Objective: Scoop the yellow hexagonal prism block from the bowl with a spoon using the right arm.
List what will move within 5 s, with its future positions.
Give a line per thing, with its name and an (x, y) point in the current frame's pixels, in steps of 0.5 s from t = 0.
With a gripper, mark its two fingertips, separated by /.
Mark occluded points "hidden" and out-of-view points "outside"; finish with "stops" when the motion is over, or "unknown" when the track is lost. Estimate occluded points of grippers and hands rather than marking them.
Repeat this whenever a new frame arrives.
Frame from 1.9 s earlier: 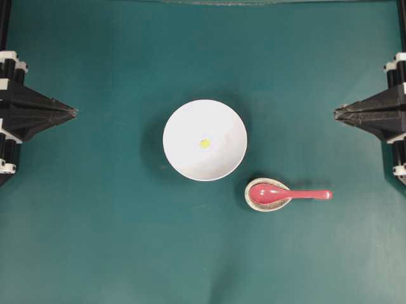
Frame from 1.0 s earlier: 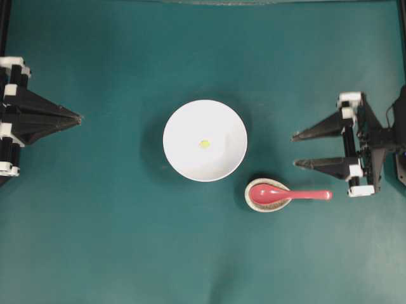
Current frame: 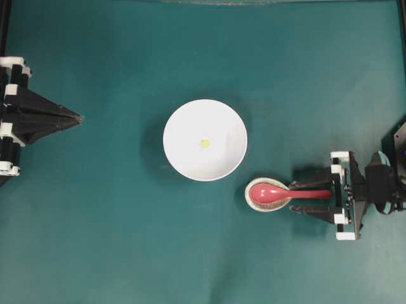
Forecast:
red ceramic spoon: (286, 194) (286, 194) (287, 195) (288, 193) (288, 188) (289, 182) (287, 183) (287, 187) (287, 188) (288, 192) (286, 194)
robot's right gripper: (296, 215)/(295, 179) (299, 213)/(299, 179) (299, 206)/(299, 186) (304, 207)/(303, 186) (304, 193)/(303, 179) (302, 187)/(300, 172) (298, 190)/(297, 176) (301, 195)/(301, 182) (300, 195)/(301, 182) (301, 203)/(302, 176) (301, 206)/(302, 172)

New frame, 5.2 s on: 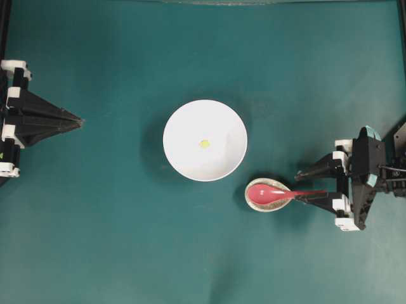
red ceramic spoon: (284, 194) (284, 194) (284, 194) (284, 195) (283, 197) (273, 182) (260, 165) (248, 147) (243, 136) (236, 138) (234, 139)
robot's right gripper: (299, 205)/(300, 170) (296, 209)/(296, 174) (299, 208)/(300, 173) (300, 209)/(300, 175) (300, 208)/(299, 186) (302, 210)/(300, 188) (286, 183)/(285, 160) (268, 154)/(267, 133) (261, 142)/(261, 121) (254, 143)/(255, 122) (251, 141)/(251, 120)

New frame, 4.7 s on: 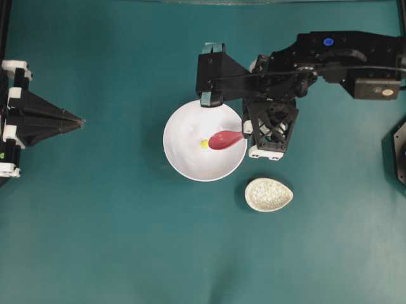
red ceramic spoon: (233, 138) (234, 139) (230, 140) (215, 140) (201, 137) (195, 136) (190, 134) (195, 134) (201, 135) (212, 125) (222, 114)
yellow hexagonal block: (205, 144) (205, 144) (202, 143) (191, 139) (176, 136) (170, 134) (166, 132) (171, 134) (178, 135) (190, 124) (201, 112)
robot's right gripper: (251, 141)/(251, 120) (252, 142)/(252, 121) (246, 147)/(246, 126) (226, 145)/(227, 125) (211, 142)/(212, 121) (206, 141)/(207, 120) (202, 140)/(204, 119) (207, 141)/(208, 120) (213, 143)/(214, 122) (231, 137)/(232, 113) (252, 126)/(253, 99)

